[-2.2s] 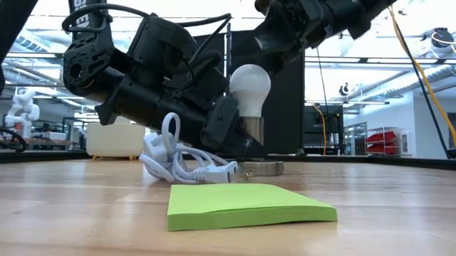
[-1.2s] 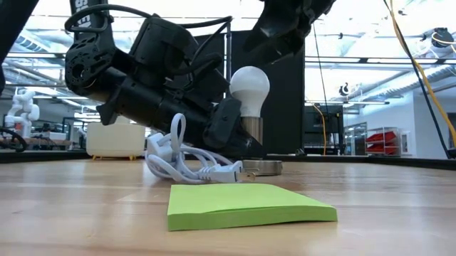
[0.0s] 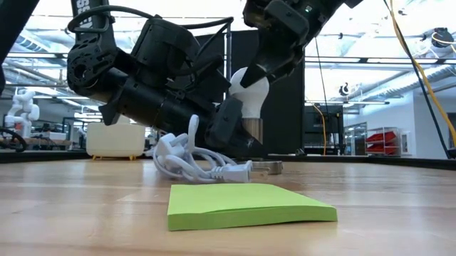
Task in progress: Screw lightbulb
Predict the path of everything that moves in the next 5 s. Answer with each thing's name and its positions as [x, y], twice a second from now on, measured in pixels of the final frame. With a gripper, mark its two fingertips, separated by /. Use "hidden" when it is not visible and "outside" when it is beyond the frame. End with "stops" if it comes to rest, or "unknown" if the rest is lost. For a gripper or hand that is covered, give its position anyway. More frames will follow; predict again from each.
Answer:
robot's left gripper: [252, 153]/[267, 150] [256, 154]/[270, 150] [257, 156]/[270, 152] [256, 154]/[266, 152] [256, 154]/[266, 153] [256, 155]/[266, 153] [256, 155]/[266, 153] [260, 157]/[268, 155] stops
robot's right gripper: [243, 85]/[246, 92] [253, 88]/[244, 89] [255, 91]/[243, 88] [242, 65]/[234, 66] [262, 59]/[256, 65] [246, 65]/[250, 72] [243, 89]/[245, 93] [255, 92]/[243, 92] [250, 84]/[239, 84] [233, 57]/[240, 72] [243, 57]/[260, 64]

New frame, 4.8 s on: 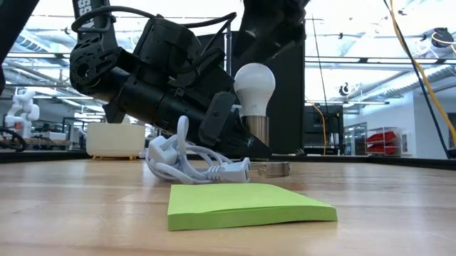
robot's right gripper: [236, 56]/[250, 66] [247, 63]/[268, 69] [236, 70]/[261, 82] [239, 79]/[261, 88] [234, 87]/[260, 97] [237, 84]/[263, 92] [237, 84]/[263, 92] [240, 100]/[260, 99] [244, 108]/[260, 106] [244, 88]/[266, 95] [257, 91]/[283, 98]

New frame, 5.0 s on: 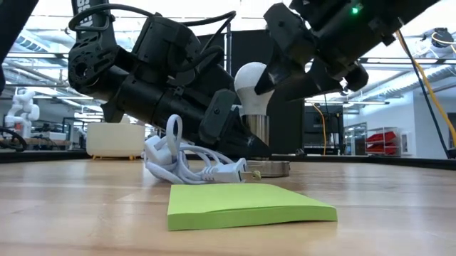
white light bulb: [255, 88] [253, 89] [250, 90] [250, 90] [247, 92] [245, 92] [246, 92] [249, 91] stops
metal lamp base: [259, 150] [258, 150] [256, 149] [256, 149] [253, 150] [250, 150] [250, 150] [253, 151] stops
bundled white power cord: [188, 159] [191, 158] [195, 158] [196, 158] [197, 158] [197, 159] [197, 159] [195, 159] [191, 159] stops
robot's left gripper: [260, 156]/[269, 153] [259, 156]/[269, 153] [257, 155]/[267, 152] [257, 155]/[267, 152] [255, 151]/[267, 148] [252, 145]/[267, 140] [253, 148]/[264, 146] [258, 153]/[267, 152] stops
robot's right gripper: [257, 91]/[283, 98] [253, 97]/[280, 100] [236, 85]/[264, 90] [232, 86]/[260, 91] [231, 88]/[258, 93] [230, 89]/[257, 93] [229, 94]/[254, 94] [229, 96]/[249, 92] [229, 82]/[244, 85] [237, 49]/[253, 60] [283, 4]/[293, 18]

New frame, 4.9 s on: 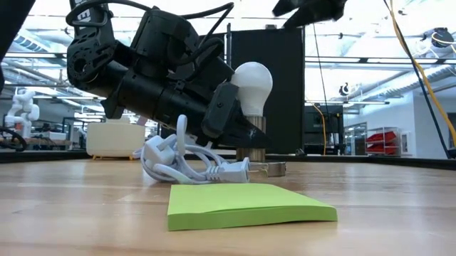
robot's right gripper: [273, 17]/[283, 28] [322, 27]/[325, 49] [312, 64]/[315, 76] [316, 62]/[311, 73] [304, 85]/[304, 85] [284, 86]/[284, 90] [273, 77]/[276, 91] [247, 81]/[256, 94] [246, 87]/[253, 96] [257, 91]/[261, 95] [259, 90]/[257, 92]

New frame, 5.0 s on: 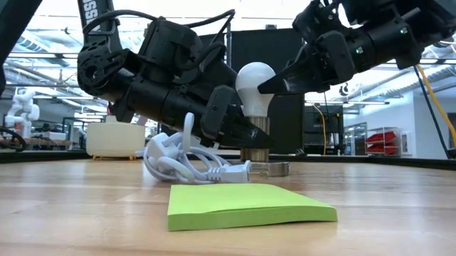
bundled white power cord: [190, 158] [183, 159] [178, 159] [176, 159] [177, 159] [178, 158] [179, 158] [195, 158] stops
robot's right gripper: [259, 90]/[257, 92] [252, 82]/[247, 89] [253, 72]/[244, 83] [255, 74]/[243, 79] [247, 51]/[238, 65] outside/[258, 8] [294, 46]/[293, 61] [285, 62]/[287, 75] [247, 75]/[262, 88] [240, 81]/[255, 89] [240, 81]/[250, 89]

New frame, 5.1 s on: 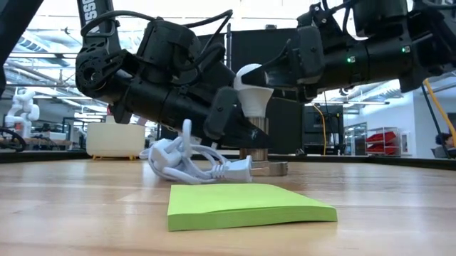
white light bulb: [254, 90] [253, 84] [257, 80] [258, 80] [258, 80] [258, 81] [257, 86] [257, 86] [257, 87] [256, 88] [254, 89]
bundled white power cord: [194, 160] [175, 160] [168, 160] [170, 158] [172, 156] [177, 156] [182, 156] [182, 156] [183, 156] [186, 157] [190, 158]
robot's right gripper: [242, 80]/[249, 88] [245, 74]/[239, 87] [263, 63]/[240, 80] [262, 57]/[235, 75] [255, 54]/[229, 77] [251, 61]/[232, 79] [254, 49]/[240, 65] [288, 40]/[282, 51] [319, 67]/[317, 75] [312, 64]/[308, 80] [272, 67]/[277, 80]

